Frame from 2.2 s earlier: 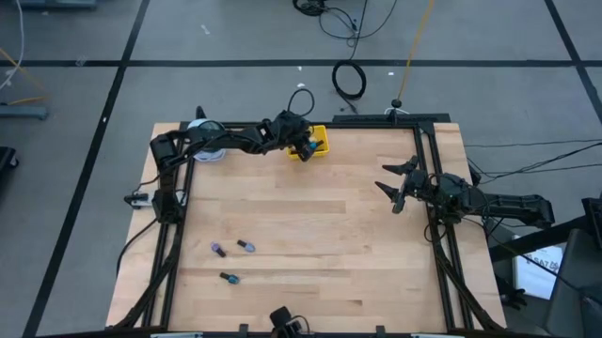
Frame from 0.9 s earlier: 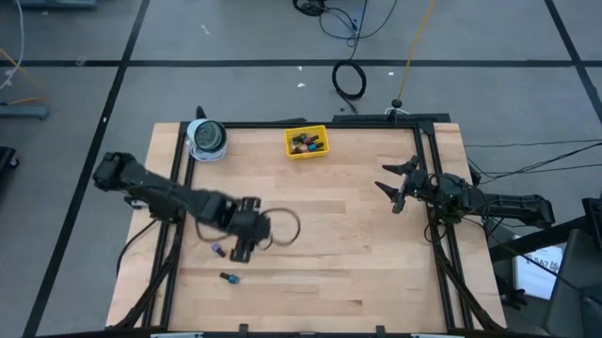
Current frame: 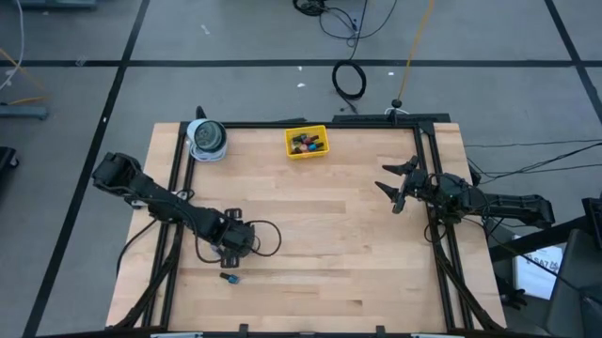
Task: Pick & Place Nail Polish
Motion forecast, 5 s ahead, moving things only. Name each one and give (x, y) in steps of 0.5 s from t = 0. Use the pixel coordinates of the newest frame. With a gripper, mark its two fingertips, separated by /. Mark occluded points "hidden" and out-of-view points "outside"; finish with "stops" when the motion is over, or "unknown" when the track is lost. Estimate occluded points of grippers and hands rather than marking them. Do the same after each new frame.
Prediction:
light blue nail polish bottle: hidden hidden hidden hidden (277, 246) (270, 261) (264, 276) (260, 284) stops
robot's left gripper: (241, 234)/(241, 248) (244, 237)/(243, 250) (246, 238)/(246, 251) (246, 242)/(246, 247) (271, 247)/(271, 250) (289, 265)/(287, 267) (263, 290)/(260, 293) (267, 290)/(264, 293) stops

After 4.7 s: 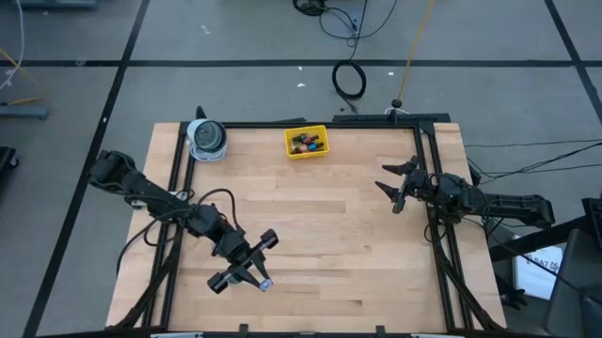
light blue nail polish bottle: (263, 284) (263, 284) (281, 267) (298, 229) (300, 175) (301, 145) (311, 145) (314, 146) stops
robot's left gripper: (269, 289)/(267, 292) (270, 289)/(267, 292) (283, 276)/(281, 279) (303, 227)/(303, 230) (303, 178)/(304, 180) (297, 143)/(299, 145) (309, 141)/(311, 143) (308, 141)/(313, 147) (297, 137)/(306, 149) (248, 196)/(258, 208) (211, 244)/(225, 250)

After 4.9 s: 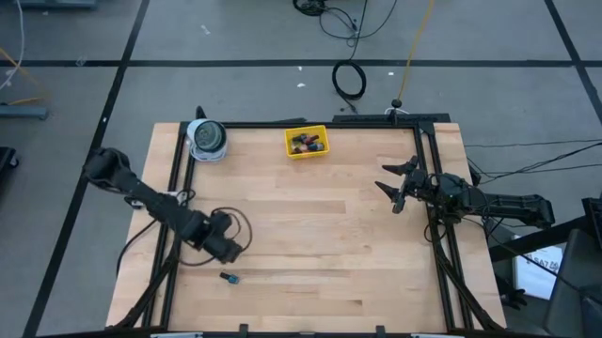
purple nail polish bottle: hidden hidden hidden hidden hidden hidden hidden hidden (240, 232) (279, 236) (281, 265)
robot's left gripper: (216, 238)/(228, 246) (207, 251)/(223, 250) (212, 242)/(226, 240) (218, 239)/(232, 240) (210, 248)/(223, 255) (206, 253)/(219, 260) (207, 254)/(216, 258) (214, 250)/(216, 251) (234, 237)/(235, 238) (276, 240)/(277, 242) (283, 276)/(281, 278)

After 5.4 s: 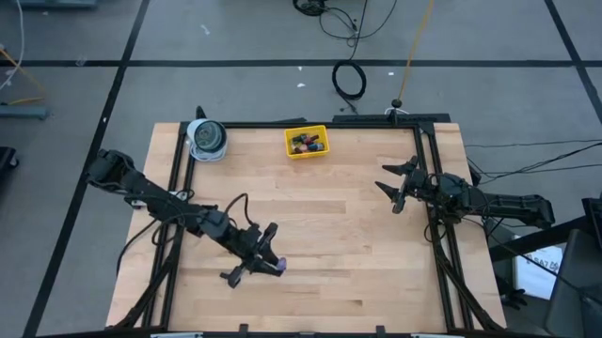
purple nail polish bottle: (280, 266) (292, 213) (298, 167) (295, 144) (304, 141) (311, 138) stops
robot's left gripper: (284, 273)/(283, 276) (299, 229)/(299, 232) (302, 165)/(302, 167) (295, 149)/(296, 151) (309, 147)/(310, 148) (306, 142)/(308, 144) (305, 141)/(310, 147) (301, 156)/(306, 166) (284, 225)/(285, 237) (251, 258)/(250, 271) (220, 269)/(219, 281)

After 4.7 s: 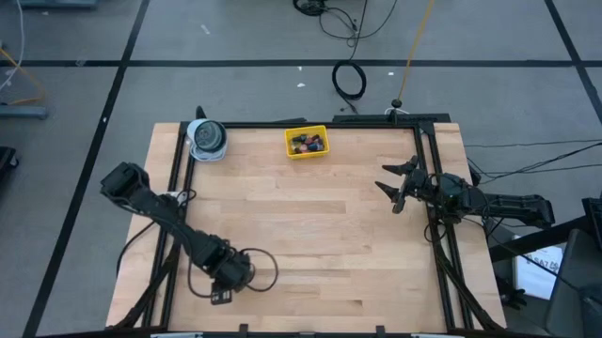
teal nail polish bottle: hidden hidden hidden hidden (292, 256) (295, 266) (284, 285) (278, 294) (281, 292) (302, 237) (309, 175)
robot's left gripper: (226, 272)/(226, 284) (221, 267)/(220, 279) (229, 268)/(228, 280) (227, 270)/(227, 273) (270, 267)/(271, 269) (314, 254)/(313, 257) (279, 300)/(276, 303) (282, 300)/(279, 302) (284, 299)/(281, 301) (311, 249)/(311, 252) (309, 178)/(310, 180)

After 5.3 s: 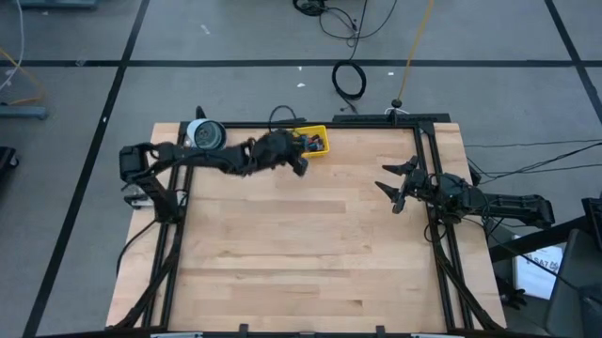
robot's left gripper: (304, 149)/(305, 150) (304, 140)/(306, 141) (298, 134)/(307, 140) (306, 155)/(309, 168) (256, 183)/(254, 202) (239, 178)/(240, 195) stops

